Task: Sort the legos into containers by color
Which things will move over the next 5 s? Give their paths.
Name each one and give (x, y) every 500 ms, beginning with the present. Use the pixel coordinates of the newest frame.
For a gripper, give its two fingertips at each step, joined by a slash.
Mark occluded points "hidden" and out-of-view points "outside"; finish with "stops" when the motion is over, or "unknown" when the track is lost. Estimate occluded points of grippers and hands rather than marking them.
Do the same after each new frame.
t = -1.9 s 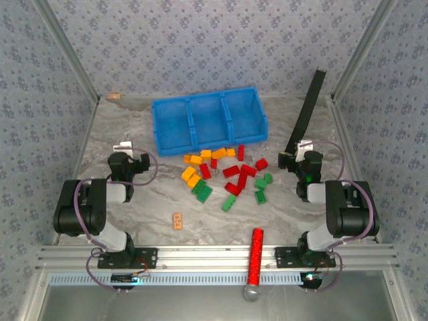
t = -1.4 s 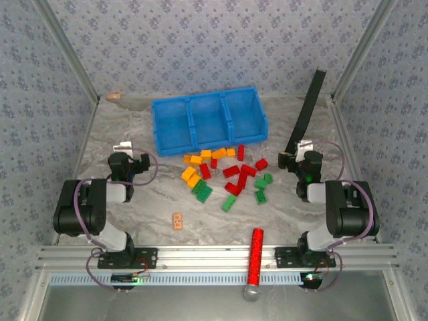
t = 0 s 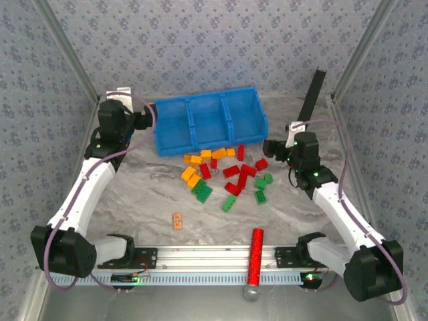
long green brick: (229, 203) (229, 203) (229, 203) (229, 203) (229, 203) (229, 203) (229, 203) hidden hidden hidden (259, 125)
robot's left gripper: (123, 107)/(150, 106) (156, 126)/(181, 132) (159, 133)/(184, 140) (159, 137)/(183, 145) (161, 159)/(184, 168) (191, 183)/(211, 195) (212, 197)/(229, 208) (222, 201)/(237, 212) (226, 204)/(231, 208) (242, 174)/(246, 177) (253, 128)/(257, 130)
robot's right gripper: (268, 141)/(290, 141) (250, 195)/(269, 194) (254, 202)/(268, 201) (259, 201)/(266, 201) (249, 172)/(256, 171) (246, 130)/(253, 129) (243, 132)/(248, 132) (241, 133)/(249, 133) (239, 129)/(249, 128) (252, 138)/(271, 139) (261, 171)/(280, 178)

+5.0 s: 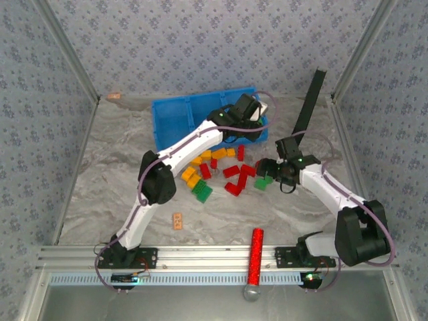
long green brick: (259, 125) hidden hidden hidden (249, 132) (250, 132) (251, 132) (251, 132) (251, 132) hidden (251, 132)
square green brick: (261, 184) (261, 184) (261, 184) (261, 184) hidden hidden hidden hidden hidden hidden (240, 125)
robot's left gripper: (253, 128)/(257, 130) (245, 119)/(250, 121) (245, 125)/(250, 127) (246, 126)/(255, 130) (244, 112)/(256, 118) (209, 145)/(224, 152) (206, 185)/(221, 195) (211, 191)/(227, 200) (222, 185)/(238, 194) (223, 185)/(241, 197) (227, 185)/(243, 196)
robot's right gripper: (261, 171)/(280, 177) (257, 176)/(275, 183) (253, 183)/(271, 188) (256, 184)/(267, 187) (261, 184)/(271, 186) (258, 137)/(269, 138) (243, 122)/(253, 122) (240, 129)/(252, 129) (240, 128)/(255, 128) (248, 138)/(264, 139) (268, 170)/(286, 173)

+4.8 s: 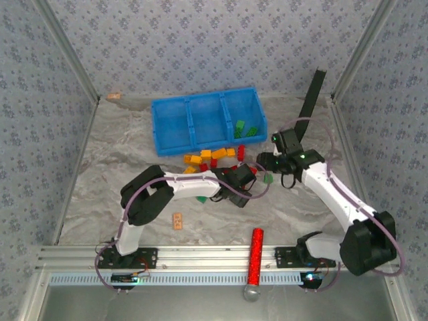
robot's left gripper: (226, 184)/(243, 197) (228, 186)/(242, 196) (221, 170)/(235, 179) (216, 146)/(233, 155) (220, 174)/(236, 187) (221, 181)/(236, 194) (222, 183)/(233, 191) (218, 168)/(229, 175) (215, 116)/(229, 121) (199, 112)/(212, 114) (204, 120)/(217, 121)
robot's right gripper: (261, 162)/(278, 164) (273, 175)/(290, 179) (268, 175)/(284, 179) (266, 174)/(282, 179) (266, 174)/(283, 179) (267, 174)/(284, 179) (267, 174)/(283, 179) (265, 176)/(282, 181) (263, 174)/(279, 178) (260, 171)/(276, 175) (259, 171)/(275, 173)

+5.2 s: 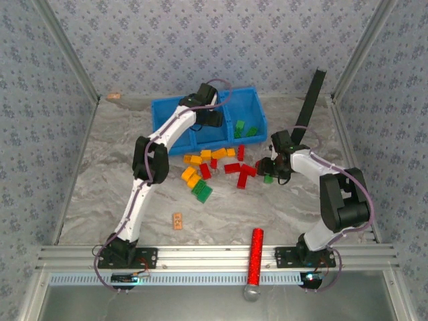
blue three-compartment bin: (209, 121) (209, 121) (206, 122) (201, 124) (205, 129) (207, 128) (207, 128) (207, 128) (207, 125) (210, 118) (209, 115)
dark green brick: (237, 134) (237, 134) (235, 132) (231, 129) (231, 126) (232, 125) (232, 125) (232, 126) (233, 124) (235, 119) (234, 116)
long green brick: (251, 132) (251, 132) (249, 130) (245, 126) (243, 122) hidden hidden (245, 120) (246, 119) (251, 115) (249, 111)
square green brick: (240, 125) (240, 125) (238, 123) (234, 121) (232, 118) (233, 117) (233, 117) (233, 117) (235, 115) (239, 110) (238, 106)
small green brick: (268, 179) (268, 179) (266, 165) (263, 146) hidden hidden (238, 128) (238, 127) (239, 125) (243, 119) (241, 116)
long red brick: hidden (211, 126) (207, 125) (203, 122) hidden hidden hidden hidden (206, 119) (211, 112) (210, 108)
robot's left gripper: (204, 121)/(217, 122) (204, 121)/(219, 122) (202, 120)/(218, 122) (195, 117)/(212, 119) (201, 122)/(216, 124) (204, 124)/(212, 125) (205, 118)/(211, 119) (206, 121)/(211, 121) (210, 115)/(216, 115) (205, 104)/(213, 105) (185, 150)/(198, 151)
robot's right gripper: (261, 172)/(274, 174) (265, 176)/(272, 178) (266, 164)/(272, 165) (255, 146)/(261, 146) (252, 141)/(258, 141) (240, 126)/(249, 126) (243, 120)/(256, 119) (255, 118)/(270, 118) (259, 122)/(262, 123) (262, 119)/(264, 120) (260, 118)/(262, 118)

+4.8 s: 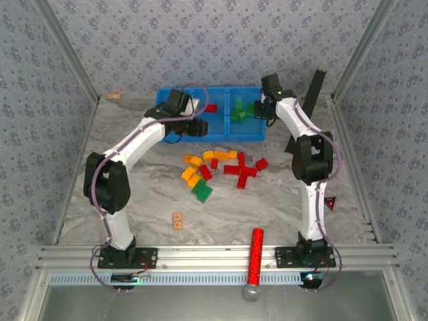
square red brick: (261, 164) (261, 164) (261, 164) (261, 164) (261, 164) (261, 164) (261, 164) (261, 164) (264, 163) (261, 152) hidden
wide yellow brick: (189, 174) (189, 174) (189, 174) (187, 174) hidden hidden hidden (177, 124) stops
narrow yellow brick: (194, 181) (194, 181) (194, 181) (200, 181) stops
robot's left gripper: (192, 129)/(205, 129) (182, 164)/(195, 167) (183, 172)/(195, 175) (188, 171)/(194, 173) (178, 152)/(185, 153) (164, 124)/(171, 124) (174, 123)/(180, 123) (174, 123)/(180, 123) (170, 123)/(182, 123) (168, 121)/(179, 120) (165, 127)/(174, 126)
robot's right gripper: (260, 114)/(263, 115) (256, 118)/(263, 119) (256, 113)/(268, 114) (262, 139)/(276, 140) (267, 157)/(284, 162) (262, 157)/(278, 162) (258, 159)/(274, 164) (257, 160)/(271, 166) (263, 162)/(269, 164) (258, 156)/(265, 157) (228, 112)/(235, 111)

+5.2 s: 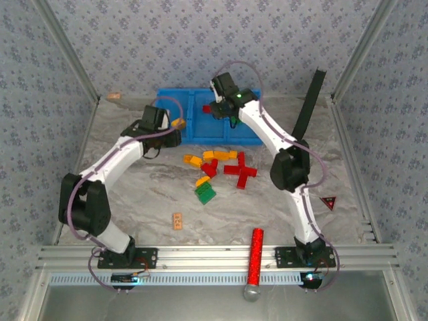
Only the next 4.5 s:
narrow yellow brick: (203, 181) (203, 181) hidden hidden (201, 182) (192, 174) (178, 147) (175, 126) hidden hidden
robot's left gripper: (167, 139)/(177, 138) (189, 172)/(201, 175) (197, 173)/(208, 179) (199, 174)/(209, 181) (203, 176)/(208, 179) (195, 176)/(200, 178) (166, 138)/(172, 139) (173, 114)/(178, 114) (174, 116)/(179, 116) (175, 122)/(181, 122)
robot's right gripper: (217, 111)/(224, 109) (210, 120)/(215, 118) (205, 123)/(213, 120) (205, 129)/(213, 125) (213, 131)/(222, 127) (217, 127)/(227, 123) (219, 157)/(235, 151) (200, 195)/(217, 180) (200, 205)/(216, 188) (205, 201)/(215, 191)

